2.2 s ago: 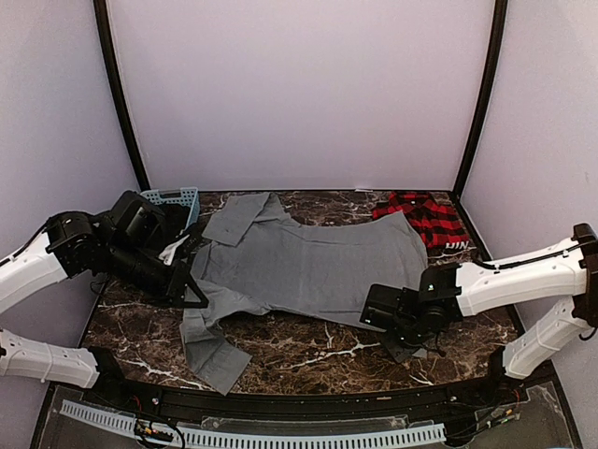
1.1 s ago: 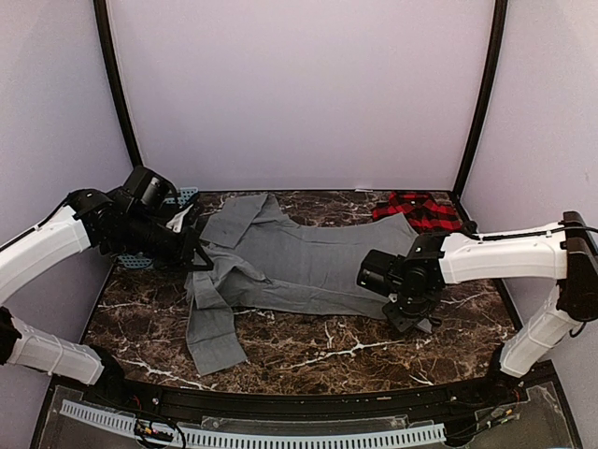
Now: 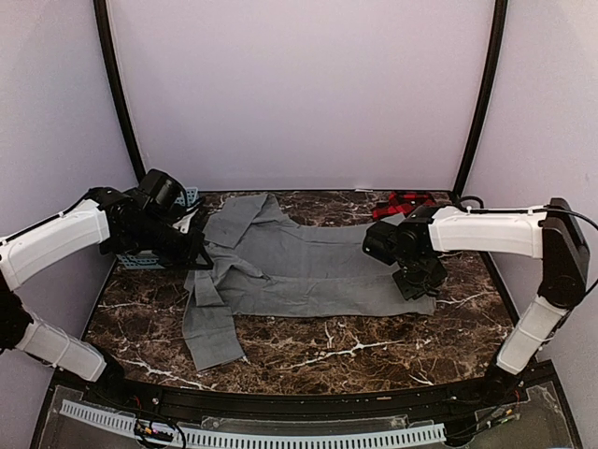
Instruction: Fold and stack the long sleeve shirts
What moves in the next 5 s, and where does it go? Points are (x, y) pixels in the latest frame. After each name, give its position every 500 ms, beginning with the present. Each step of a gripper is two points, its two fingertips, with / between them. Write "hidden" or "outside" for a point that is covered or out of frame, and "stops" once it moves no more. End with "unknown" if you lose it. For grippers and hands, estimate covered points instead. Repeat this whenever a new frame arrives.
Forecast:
robot's left gripper: (211, 266)/(211, 266) (221, 267)/(224, 267) (207, 254)/(232, 252) (183, 213)/(213, 209) (175, 213)/(206, 209) (176, 217)/(206, 213) (176, 219)/(206, 215) (176, 220)/(206, 218) (167, 265)/(194, 260) (169, 316)/(192, 307) (182, 340)/(199, 333)
robot's right gripper: (420, 289)/(430, 284) (417, 282)/(428, 276) (378, 271)/(393, 263) (244, 339)/(262, 312) (209, 371)/(218, 341) (216, 369)/(222, 349) (238, 347)/(238, 346) (235, 329)/(246, 309) (243, 343)/(258, 322) (260, 335)/(276, 315) (264, 336)/(280, 316)

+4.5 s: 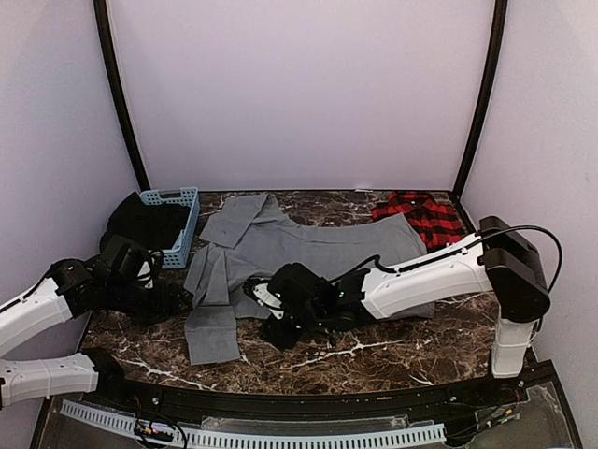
robot's left gripper: (169, 316)/(192, 307) (182, 340)/(199, 333) (204, 315)/(205, 315) (210, 214)/(210, 214) (235, 199)/(236, 198) (250, 185)/(250, 184) (229, 172)/(229, 171) (211, 160)/(211, 159) (222, 180)/(222, 179) stops
robot's right gripper: (260, 335)/(276, 315) (264, 336)/(280, 316) (273, 330)/(289, 311) (286, 301)/(306, 283) (300, 294)/(321, 277) (320, 288)/(343, 274) (348, 287)/(373, 275) (378, 292)/(404, 286) (395, 284)/(419, 282) (401, 283)/(412, 283) (409, 284)/(410, 284)

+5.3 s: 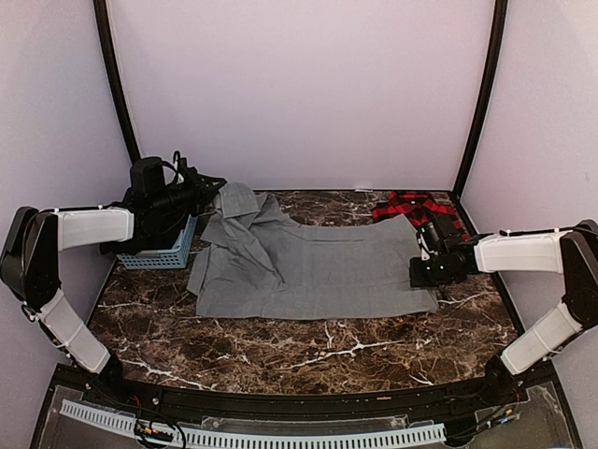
robot's left gripper: (224, 183)/(224, 182) (233, 190)/(233, 189) (258, 166)/(258, 165) (270, 193)/(270, 191) (283, 227)/(283, 225) (282, 235)/(282, 234) (281, 231)/(281, 230) (280, 235)/(280, 229) (254, 233)/(262, 225) (253, 269)/(264, 265) (257, 263)/(272, 259)
robot's right gripper: (416, 277)/(418, 277) (406, 275)/(426, 274) (377, 263)/(399, 260) (371, 266)/(393, 265) (338, 273)/(362, 273) (308, 269)/(325, 270) (294, 264)/(301, 261) (307, 261)/(307, 261) (310, 202)/(310, 202) (294, 195)/(294, 195) (277, 180)/(277, 181)

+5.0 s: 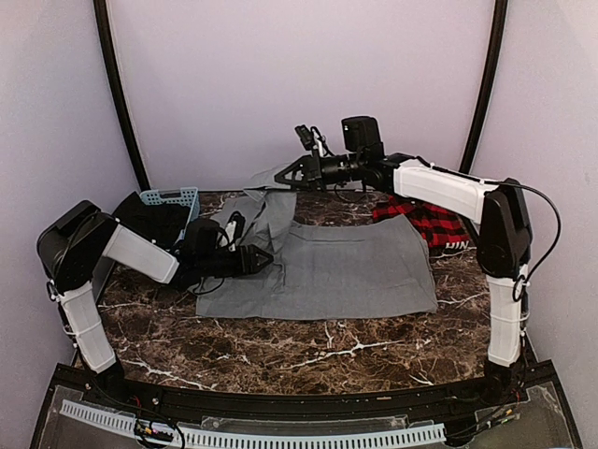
robot's left gripper: (258, 262)/(272, 259) (268, 251)/(285, 251) (289, 256)/(302, 259) (299, 259)/(310, 264) (275, 266)/(289, 274) (254, 267)/(271, 274) (221, 254)/(242, 258) (215, 255)/(239, 259) (217, 261)/(241, 266) stops
robot's right gripper: (276, 180)/(276, 180) (270, 179)/(271, 180) (271, 180)/(272, 180) (276, 180)/(276, 181) (276, 185)/(276, 186) (283, 203)/(283, 204) (289, 244)/(290, 244) (318, 288)/(319, 288) (348, 284)/(349, 284) (380, 267)/(380, 266) (395, 270)/(395, 269)

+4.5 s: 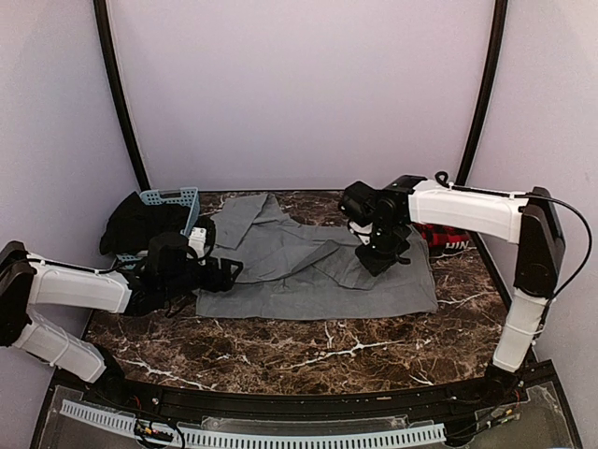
robot's left gripper: (217, 261)/(242, 265) (216, 261)/(242, 265) (217, 258)/(243, 263) (222, 257)/(248, 262) (226, 254)/(252, 258) (227, 255)/(253, 260) (228, 255)/(253, 260) (228, 256)/(253, 261) (228, 256)/(253, 261) (228, 256)/(253, 261) (233, 265)/(258, 272)
robot's right gripper: (378, 267)/(379, 266) (393, 270)/(394, 269) (407, 287)/(413, 279) (385, 318)/(408, 296) (376, 293)/(402, 288) (390, 286)/(407, 289) (388, 296)/(405, 297) (397, 299)/(402, 299) (401, 293)/(401, 293) (407, 280)/(407, 280) (414, 275)/(415, 275)

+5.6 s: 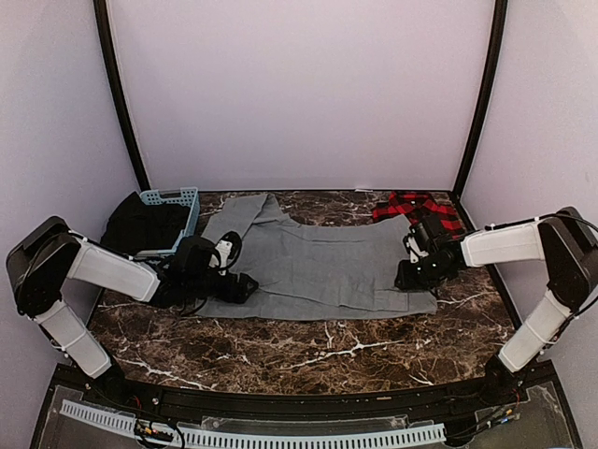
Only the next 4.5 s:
grey long sleeve shirt: (306, 267) (305, 266) (305, 266) (305, 267) (306, 267) (308, 269) (313, 291) (313, 298) stops
robot's left gripper: (234, 278)/(258, 285) (231, 277)/(255, 284) (226, 275)/(251, 282) (225, 272)/(250, 281) (219, 280)/(245, 289) (223, 287)/(250, 294) (226, 319)/(254, 325) (241, 297)/(270, 307) (293, 304)/(317, 314) (293, 307)/(316, 318)
robot's right gripper: (397, 282)/(409, 283) (399, 284)/(400, 284) (408, 277)/(408, 277) (409, 276)/(412, 276) (389, 268)/(399, 267) (391, 290)/(401, 290) (406, 313)/(417, 313) (389, 296)/(401, 296) (384, 306)/(396, 305) (394, 302)/(406, 301)

